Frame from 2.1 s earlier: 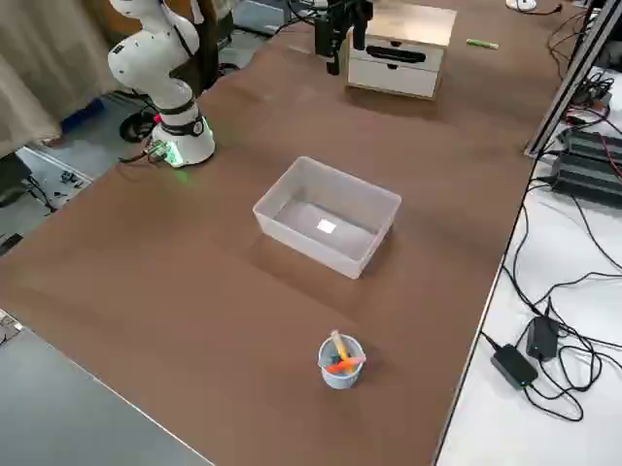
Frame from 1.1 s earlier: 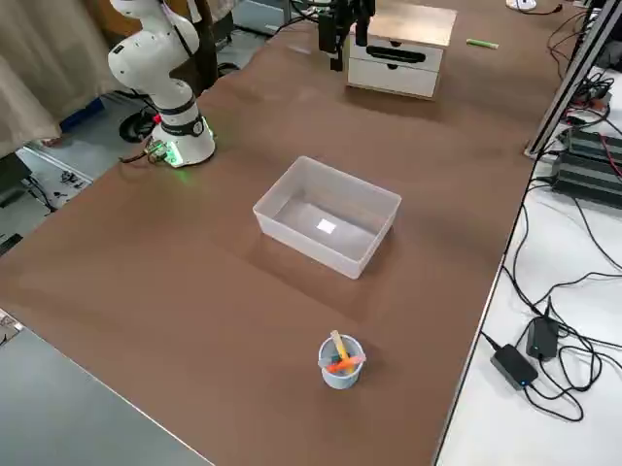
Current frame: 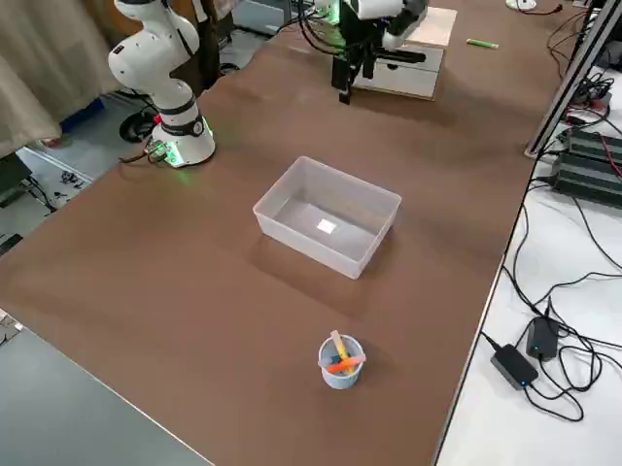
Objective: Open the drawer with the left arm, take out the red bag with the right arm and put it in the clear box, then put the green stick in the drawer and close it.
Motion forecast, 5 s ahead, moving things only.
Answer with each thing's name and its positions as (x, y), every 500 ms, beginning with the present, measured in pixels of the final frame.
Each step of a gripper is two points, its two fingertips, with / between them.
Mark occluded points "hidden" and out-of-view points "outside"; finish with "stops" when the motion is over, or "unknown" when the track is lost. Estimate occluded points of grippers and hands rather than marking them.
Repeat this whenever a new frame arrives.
white drawer with black handle: (398, 44) (398, 44) (398, 44) (398, 44) (398, 44) (398, 46) (396, 49) (395, 52) (394, 57) (392, 62) (391, 66)
robot's left gripper: outside (409, 11)/outside (395, 52)/(399, 39) (392, 68)/(397, 53) (393, 67)/(399, 50) (390, 71)/(396, 54) (392, 69)/(394, 60) (389, 68)/(390, 65) (385, 73)/(386, 71) (384, 78)/(385, 76) (382, 79)/(383, 78)
robot's right gripper: (346, 101)/(367, 78) (374, 120)/(389, 96) (383, 119)/(396, 95) (385, 120)/(397, 97) (385, 120)/(397, 97) (385, 120)/(398, 97) (385, 120)/(398, 96) (386, 117)/(401, 94) (395, 110)/(414, 88) (389, 96)/(420, 83) (383, 74)/(417, 70)

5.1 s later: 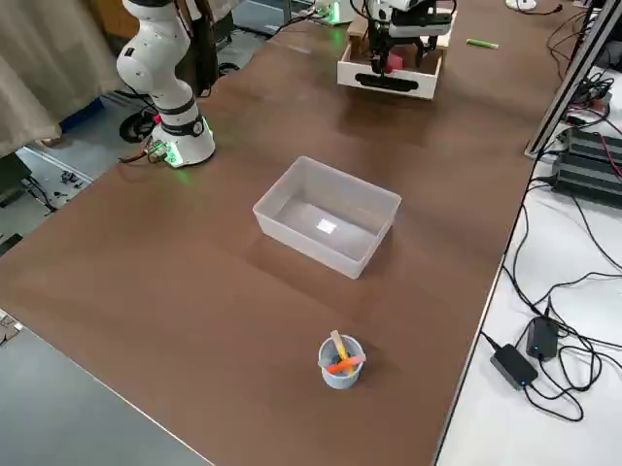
robot's left gripper: (381, 78)/(382, 76) (392, 46)/(395, 39) (435, 5)/outside outside (492, 2)/outside (495, 28)/(496, 19) (490, 38)/(490, 29) (485, 42)/(485, 37) (487, 40)/(487, 38) (499, 10)/(499, 8) outside
robot's right gripper: (381, 67)/(416, 65) (376, 50)/(410, 56) (374, 43)/(406, 51) (364, 25)/(391, 34) (365, 31)/(388, 41) (371, 39)/(392, 49) (377, 44)/(398, 54) (381, 51)/(403, 60) (378, 53)/(400, 62) (374, 61)/(395, 70) (382, 63)/(395, 69)

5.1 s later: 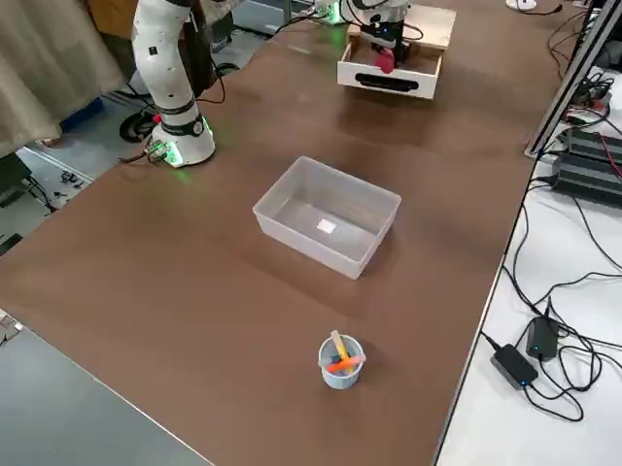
red cube-shaped bag: (386, 60) (395, 52) (404, 45) (392, 80) (372, 120) (355, 158) (342, 190) (336, 207) (335, 215) (334, 222) (333, 223)
robot's left gripper: outside outside (438, 1)/(439, 0) (406, 36)/(407, 34) (393, 62)/(396, 58) (405, 49)/(412, 38) outside outside outside stops
robot's right gripper: (382, 63)/(396, 68) (397, 43)/(414, 47) (391, 51)/(411, 48) (377, 87)/(393, 80) (352, 136)/(365, 125) (340, 171)/(352, 159) (325, 197)/(337, 185) (322, 224)/(333, 212) (323, 222)/(341, 202) (351, 138)/(369, 128) (373, 92)/(373, 92)

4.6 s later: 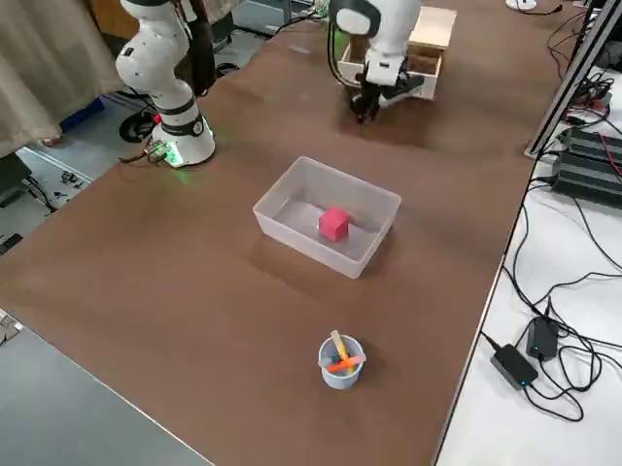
white drawer with black handle: (391, 67) (391, 67) (390, 69) (391, 67) (390, 66) (390, 66) (390, 65) (393, 58) (396, 51) (398, 44) (398, 44)
robot's right gripper: (359, 123)/(372, 116) (374, 88)/(374, 88) (376, 88)/(376, 88) (382, 95)/(382, 95) (382, 104)/(383, 104) (381, 109)/(381, 109) (379, 100)/(379, 100) (379, 71)/(380, 71) (382, 64)/(383, 64) (400, 66)/(401, 66) (390, 107)/(392, 106)

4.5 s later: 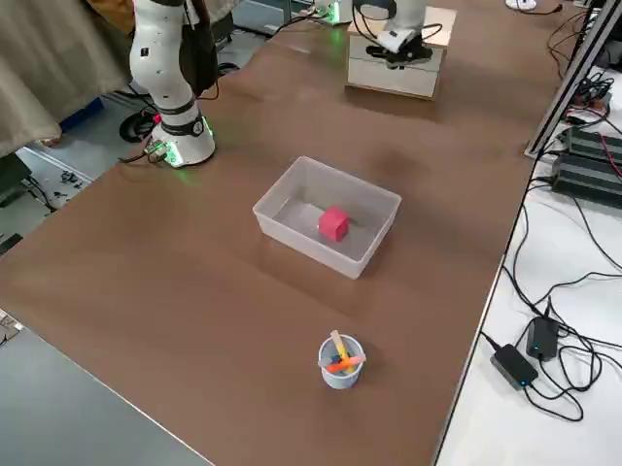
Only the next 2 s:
robot's right gripper: (400, 66)/(401, 66) (390, 107)/(392, 106) (376, 99)/(388, 87) (352, 68)/(373, 47) (352, 69)/(373, 48)

